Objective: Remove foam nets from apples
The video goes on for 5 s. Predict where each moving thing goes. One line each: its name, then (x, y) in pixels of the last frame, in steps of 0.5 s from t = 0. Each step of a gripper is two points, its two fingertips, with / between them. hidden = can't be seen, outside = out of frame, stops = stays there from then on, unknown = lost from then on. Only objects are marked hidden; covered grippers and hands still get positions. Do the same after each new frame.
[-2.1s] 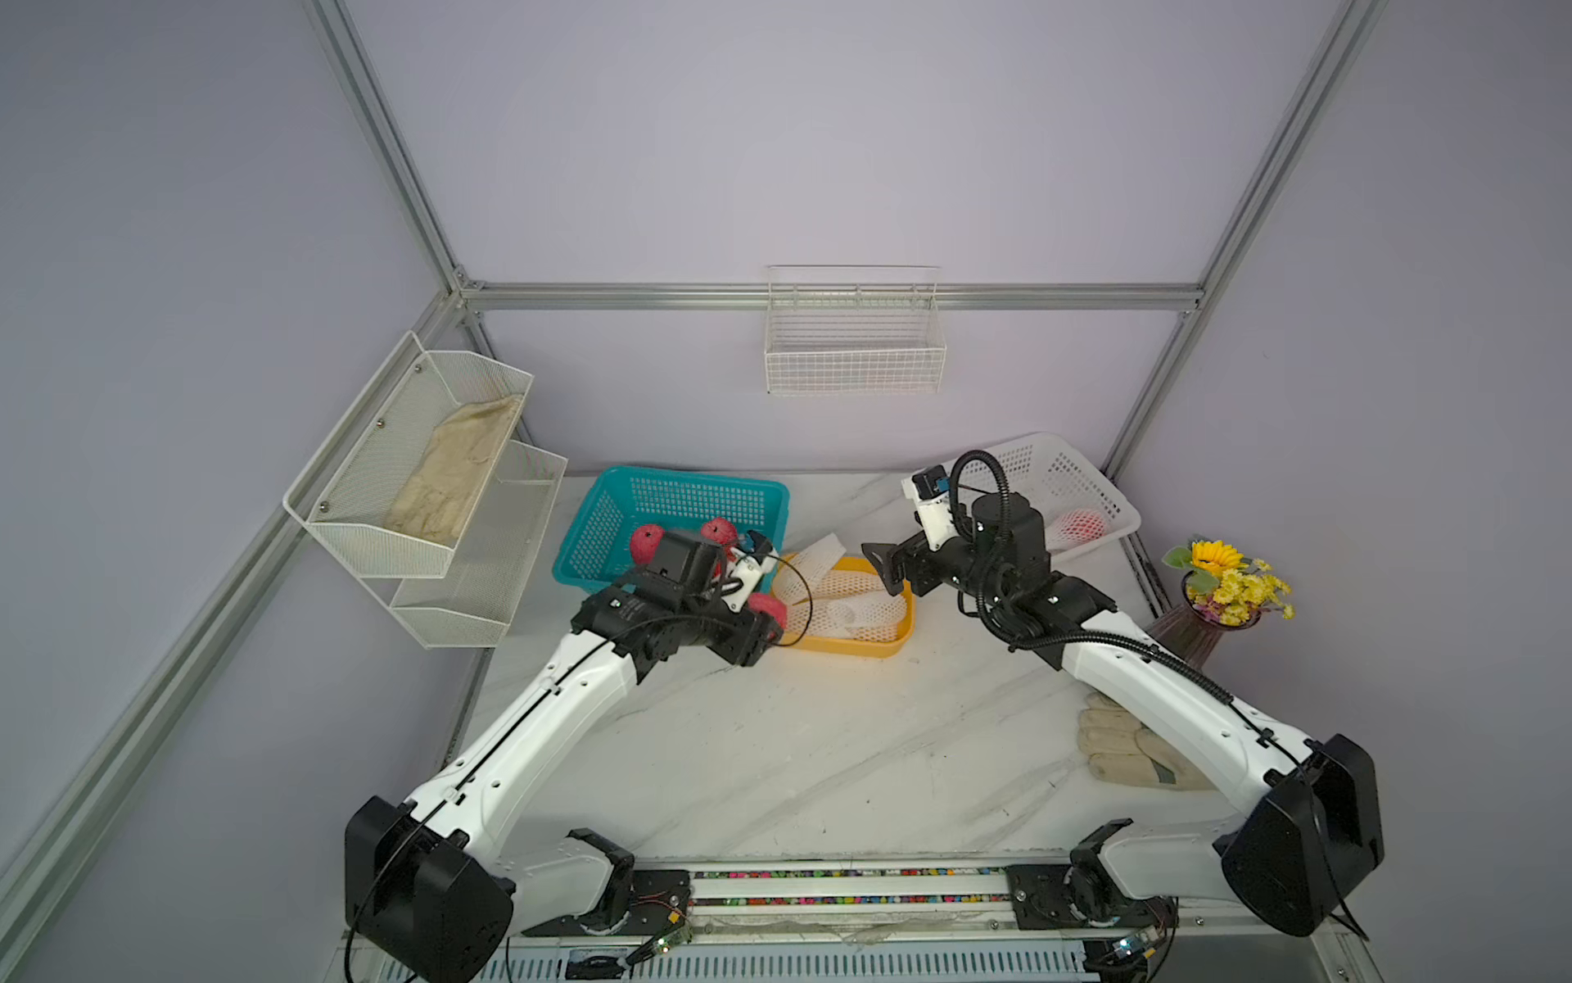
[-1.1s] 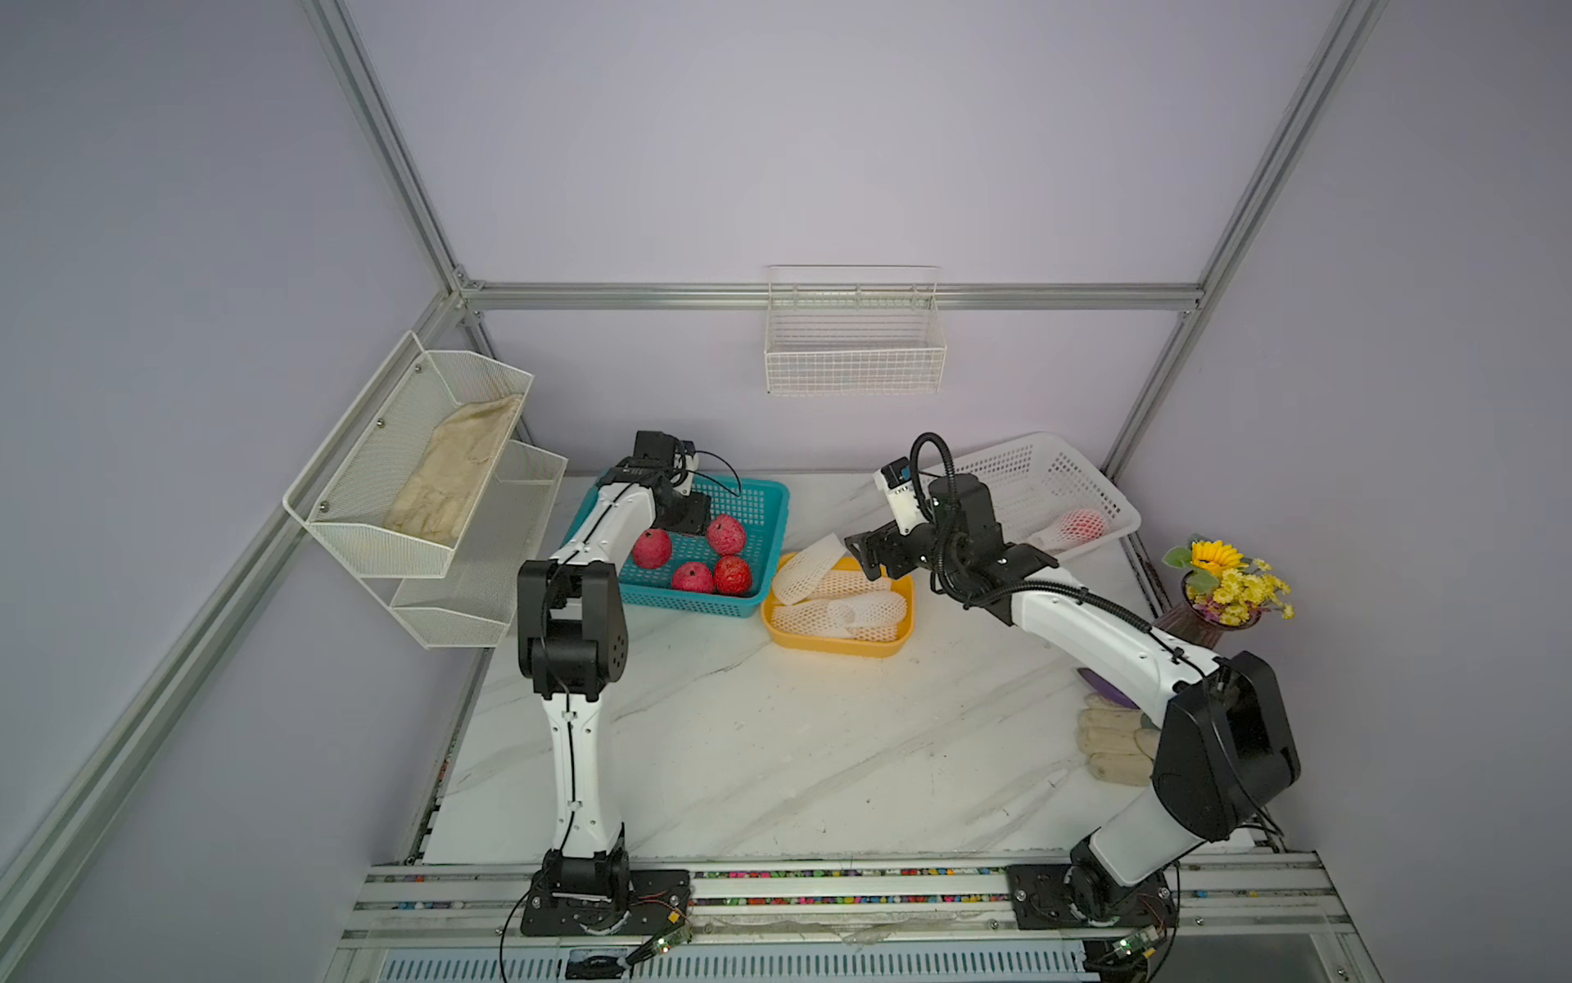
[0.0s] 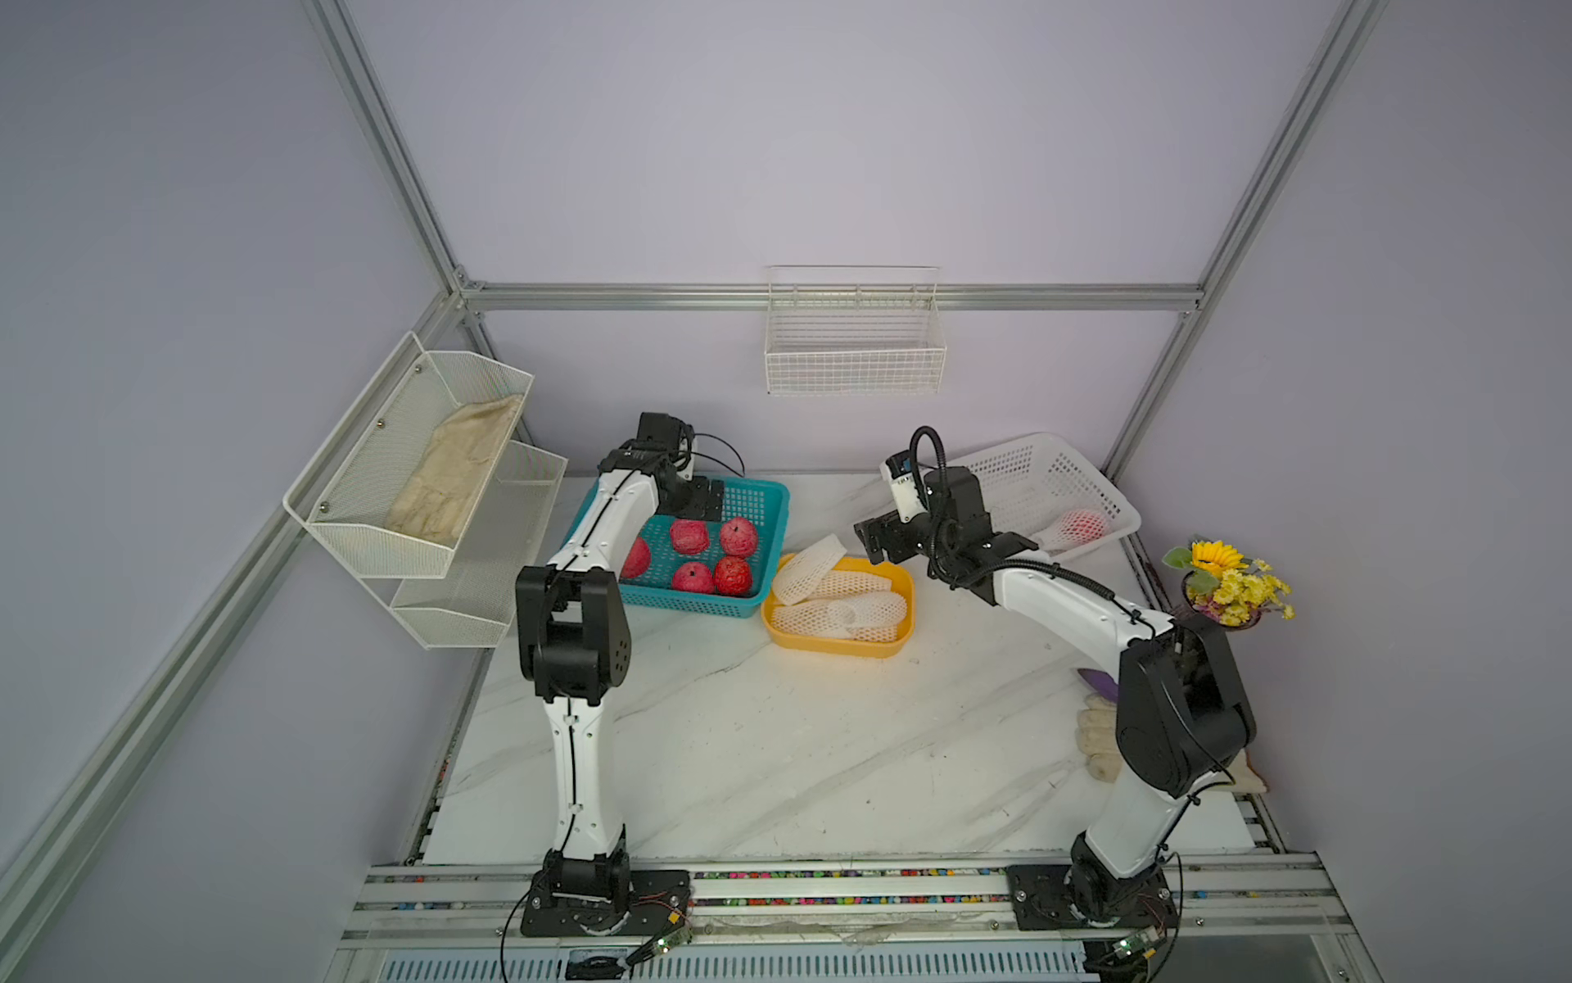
white foam net: (1068, 533) (1068, 533) hidden hidden (1068, 533) (1068, 533) hidden hidden (1049, 520) (1046, 515) (1039, 509)
robot's left gripper: (668, 502)/(721, 506) (692, 527)/(750, 536) (721, 543)/(776, 557) (740, 555)/(791, 570) (749, 563)/(797, 578) (753, 564)/(800, 579) stops
robot's right gripper: (857, 526)/(906, 505) (921, 485)/(980, 474) (977, 483)/(1035, 485) (978, 496)/(1032, 505) (1023, 478)/(1073, 496) (1051, 487)/(1099, 509) (1015, 476)/(1063, 496) (983, 475)/(1032, 490) (1011, 475)/(1062, 492) (1035, 493)/(1084, 517) (1027, 487)/(1071, 513)

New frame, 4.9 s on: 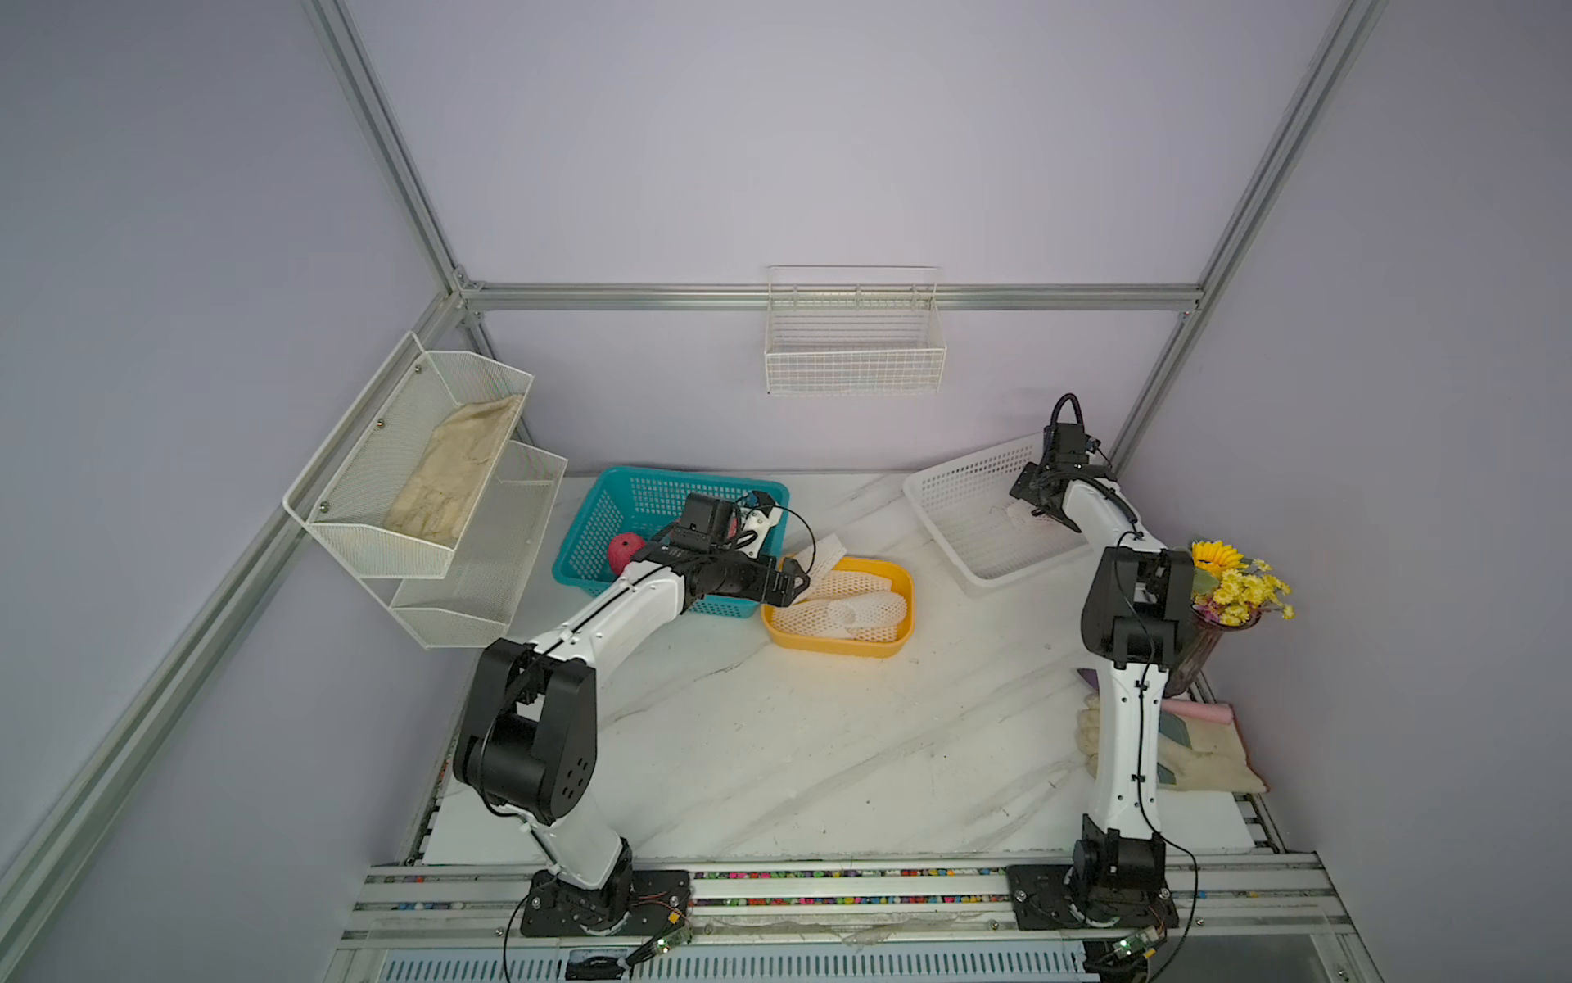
red apple: hidden hidden hidden hidden hidden hidden hidden (946, 691) (950, 692) (962, 696) (977, 701)
white foam net: (1039, 509) (1039, 509) (1039, 509) (1039, 506) hidden hidden hidden (931, 695) (938, 701) (950, 704) (964, 709)
robot's left gripper: (762, 568)/(809, 581) (763, 573)/(809, 585) (763, 573)/(809, 585) (763, 571)/(809, 583) (758, 572)/(805, 590) (769, 594)/(816, 621) (781, 635)/(825, 675) (810, 642)/(847, 694) (827, 654)/(858, 708) stops
robot's right gripper: (1031, 486)/(1076, 512) (1025, 486)/(1067, 513) (1028, 486)/(1059, 507) (1023, 480)/(1055, 502) (983, 486)/(1018, 508) (947, 581)/(987, 603) (933, 648)/(975, 670) (928, 674)/(977, 700) (925, 663)/(981, 691) (936, 648)/(995, 676) (930, 642)/(994, 635)

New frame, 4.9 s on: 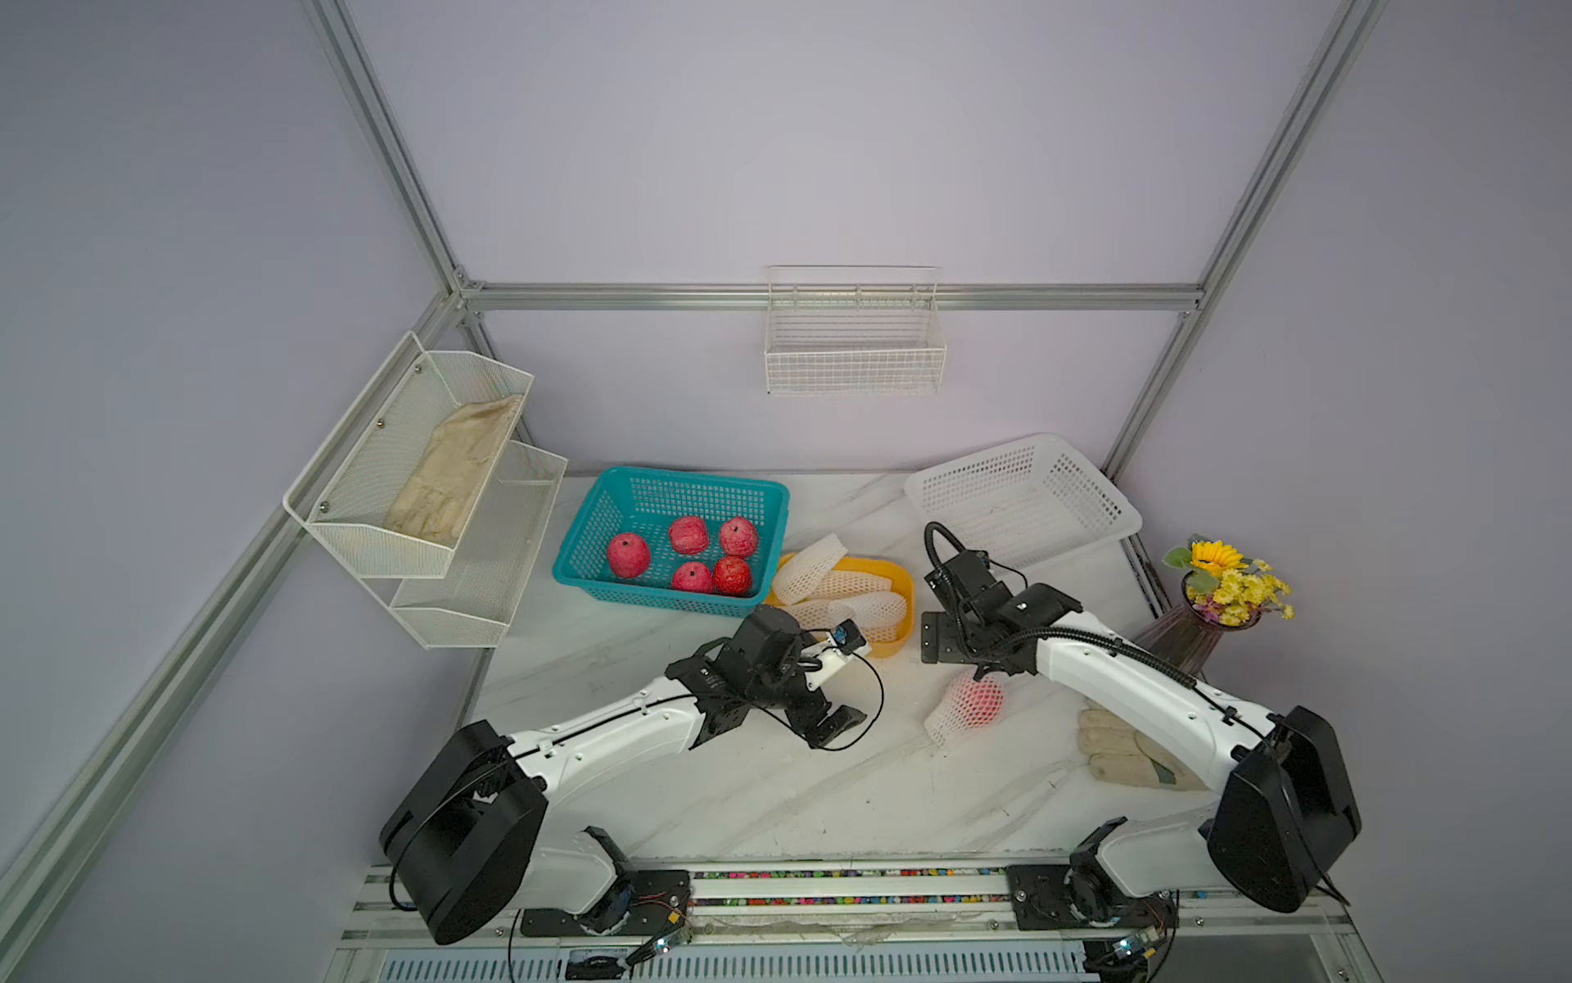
red apple: (978, 700) (973, 705) (967, 704) (954, 700) (936, 696) (917, 691) (883, 695) (845, 701) stops
white foam net: (965, 708) (960, 713) (957, 709) (945, 704) (927, 697) (910, 690) (880, 693) (848, 698) stops
robot's left gripper: (834, 660)/(863, 718) (834, 662)/(863, 719) (840, 664)/(868, 719) (834, 664)/(863, 718) (832, 665)/(861, 719) (810, 652)/(845, 706) (792, 666)/(827, 718) (761, 662)/(801, 706) (763, 668)/(802, 707) (771, 678)/(808, 715) (773, 683)/(810, 723)
robot's right gripper: (934, 638)/(999, 641) (941, 676)/(976, 620) (991, 742)/(984, 672) (980, 743)/(971, 677) (959, 719)/(959, 669) (909, 697)/(918, 650) (849, 720)/(861, 675) (821, 721)/(833, 681) (818, 737)/(830, 694) (824, 734)/(841, 687) (825, 727)/(845, 677)

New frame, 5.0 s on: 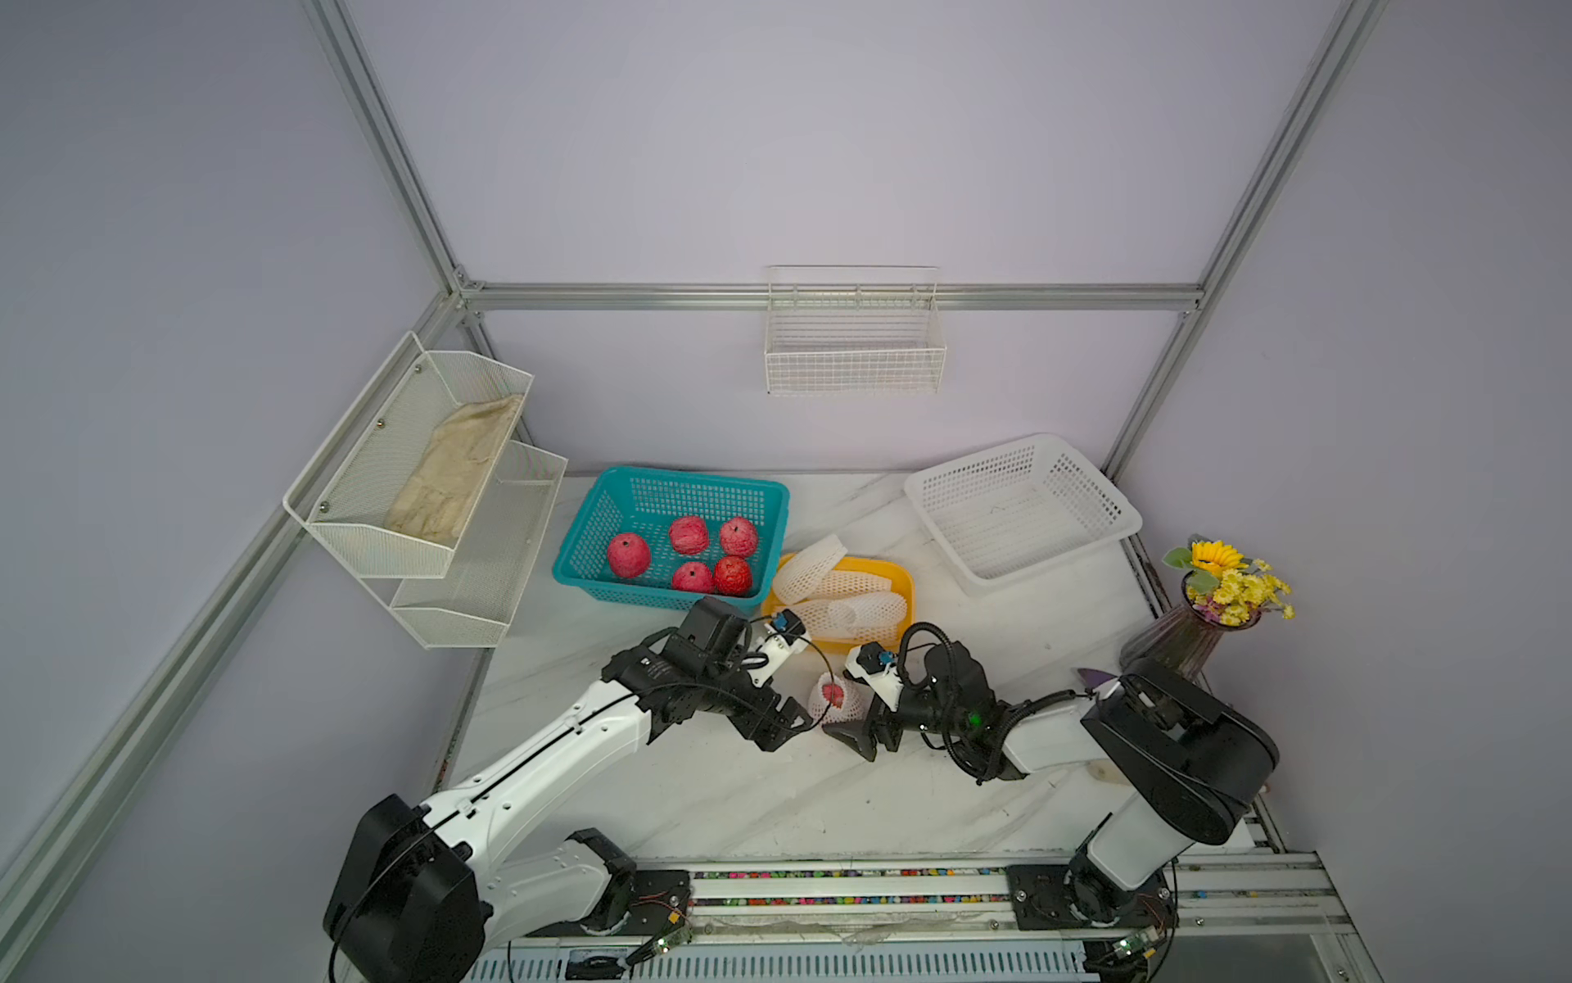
white foam net: (842, 700) (842, 700) (842, 700) (840, 700) (836, 703) (832, 711) (830, 712) (833, 710) (833, 708) (835, 678) (847, 610)
robot's left gripper: (773, 683)/(810, 723) (792, 677)/(822, 724) (807, 673)/(834, 720) (818, 662)/(842, 711) (825, 680)/(840, 711) (830, 688)/(837, 706) (830, 691)/(836, 705) (828, 690)/(834, 703) (823, 680)/(831, 695) (807, 621)/(837, 670) (767, 592)/(814, 644)
robot's right gripper: (825, 727)/(845, 677) (828, 728)/(848, 677) (832, 732)/(851, 679) (832, 737)/(851, 686) (829, 729)/(850, 678) (836, 715)/(858, 661) (837, 719)/(844, 694) (837, 711)/(840, 700) (837, 697)/(839, 689) (841, 671)/(844, 661) (853, 644)/(858, 635)

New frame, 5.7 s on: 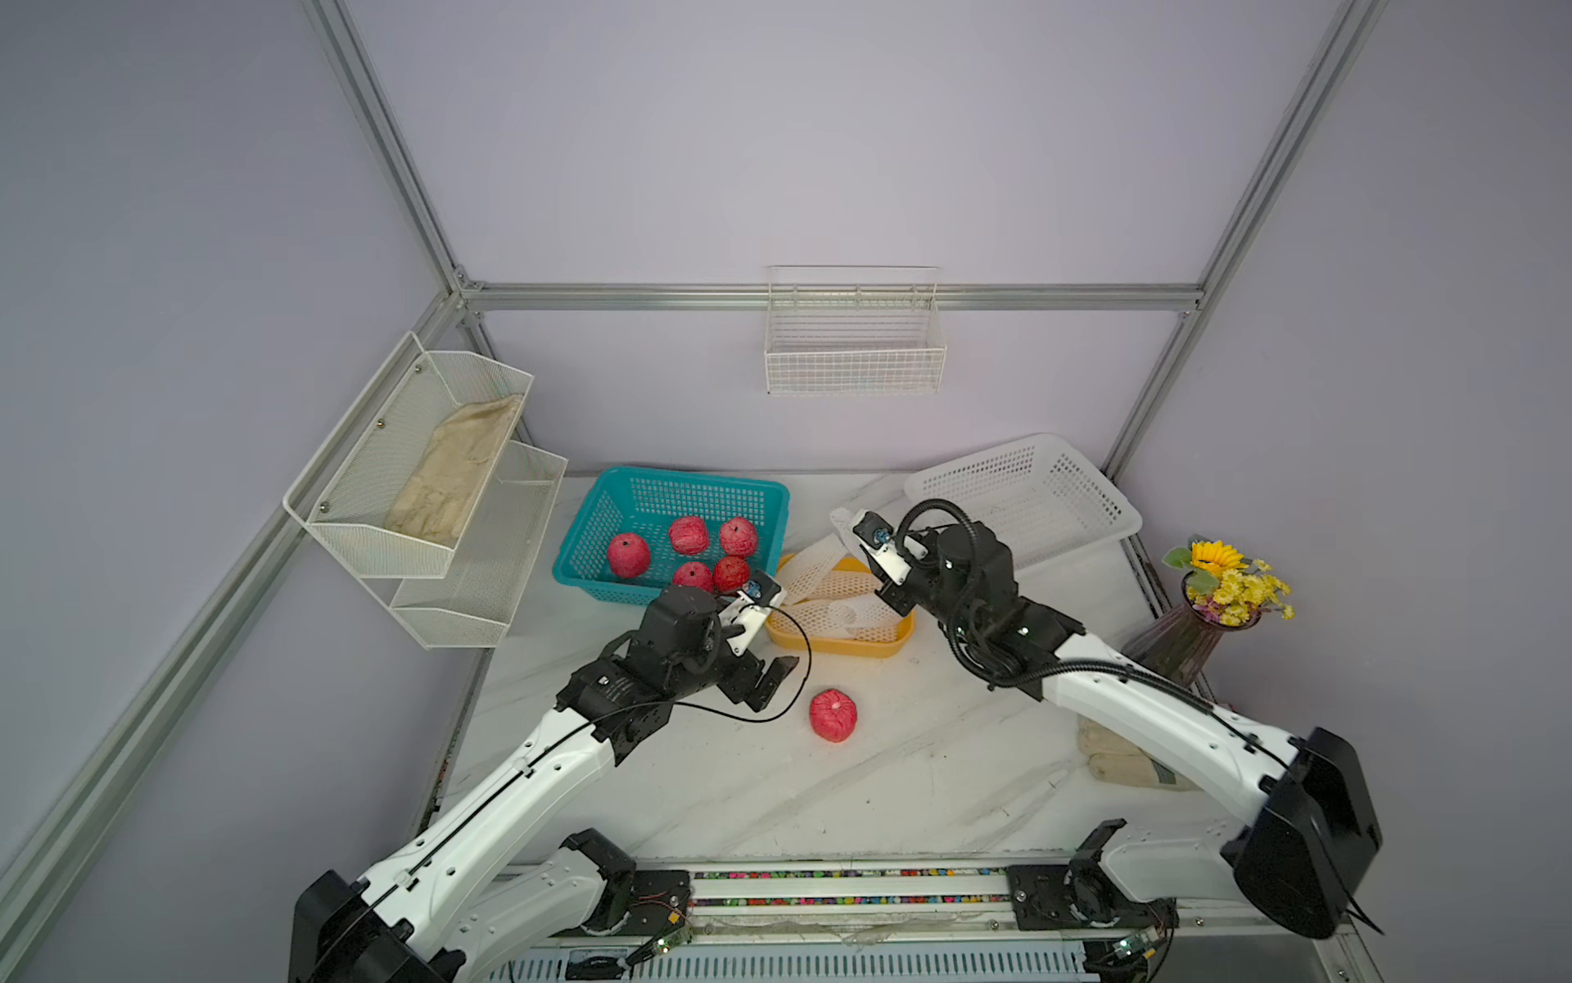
white foam net: (865, 514) (857, 554) (853, 578) (860, 578) (869, 572) stops
robot's left gripper: (747, 614)/(795, 661) (752, 622)/(797, 670) (760, 636)/(801, 685) (765, 640)/(804, 690) (769, 645)/(807, 696) (795, 662)/(826, 718) (815, 688)/(837, 742) (830, 690)/(847, 738) (835, 696)/(848, 734) (814, 677)/(831, 715) (683, 528)/(720, 544)
robot's right gripper: (865, 545)/(877, 531) (863, 574)/(871, 561) (845, 588)/(852, 573) (850, 604)/(865, 577) (853, 592)/(869, 561) (857, 578)/(877, 542) (892, 574)/(929, 523) (902, 595)/(939, 546) stops

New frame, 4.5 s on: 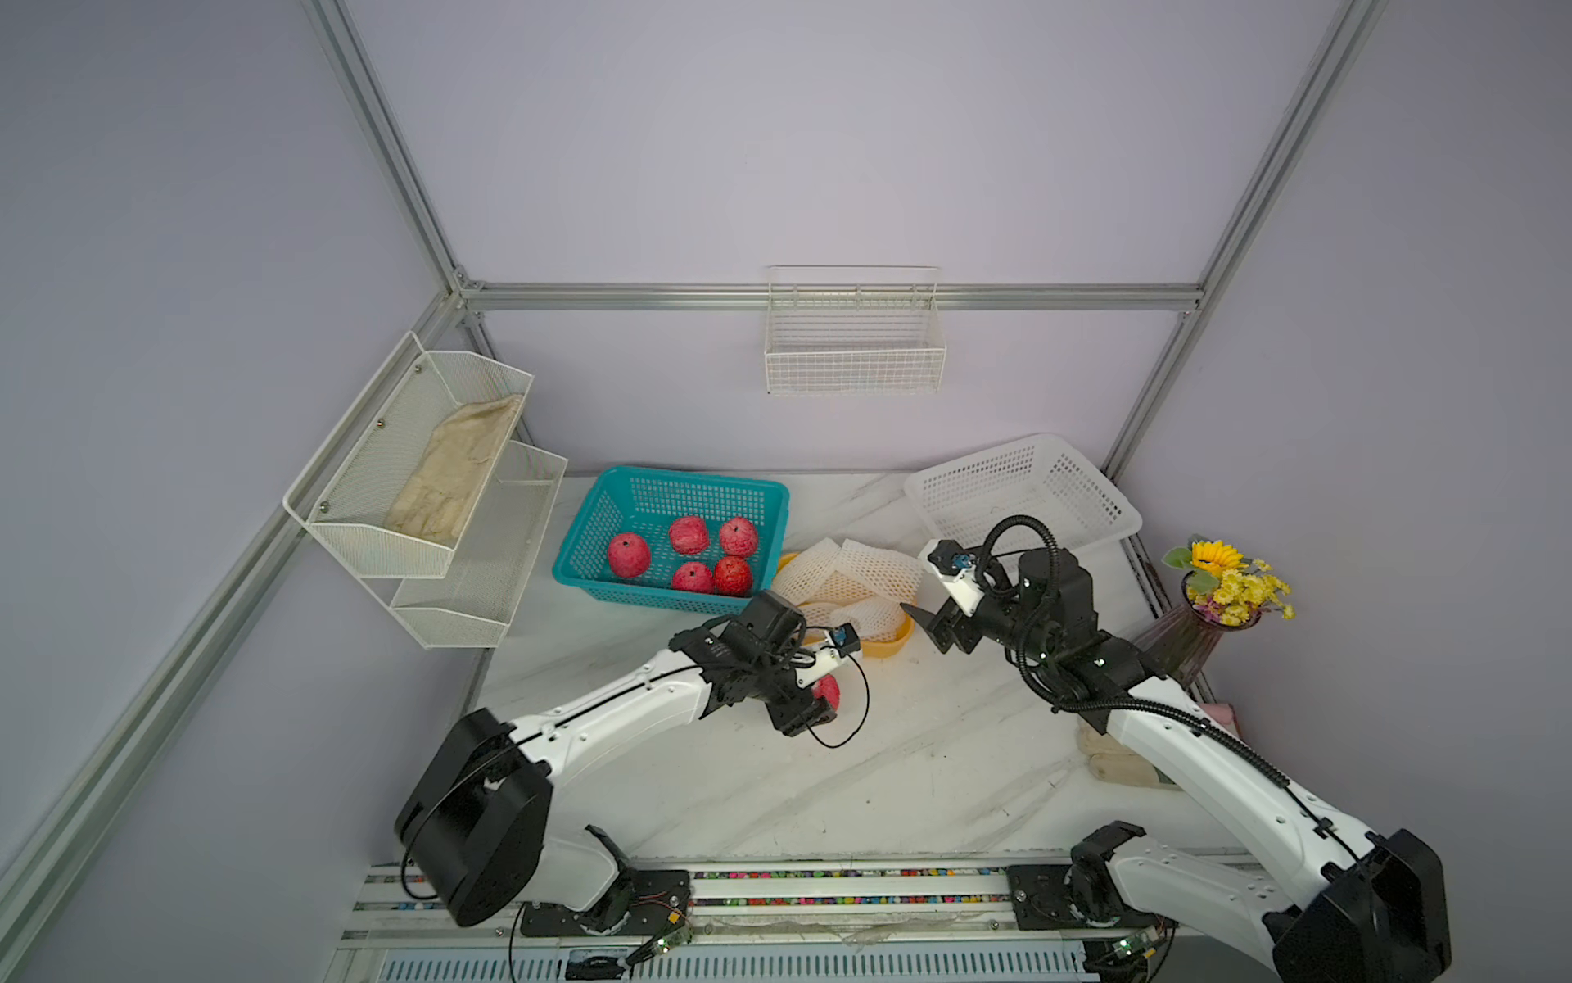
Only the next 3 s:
red apple: (816, 698) hidden hidden (667, 549) stops
robot's left gripper: (814, 677)/(831, 715) (683, 528)/(720, 544) (653, 533)/(686, 542) (650, 538)/(693, 547) (648, 504)/(706, 519) (611, 602)/(677, 607) (603, 623)/(665, 623)
robot's right gripper: (904, 604)/(940, 556) (899, 596)/(937, 549) (896, 595)/(933, 551) (889, 601)/(929, 556) (892, 583)/(939, 543) (959, 574)/(1022, 572) (992, 592)/(1052, 596)

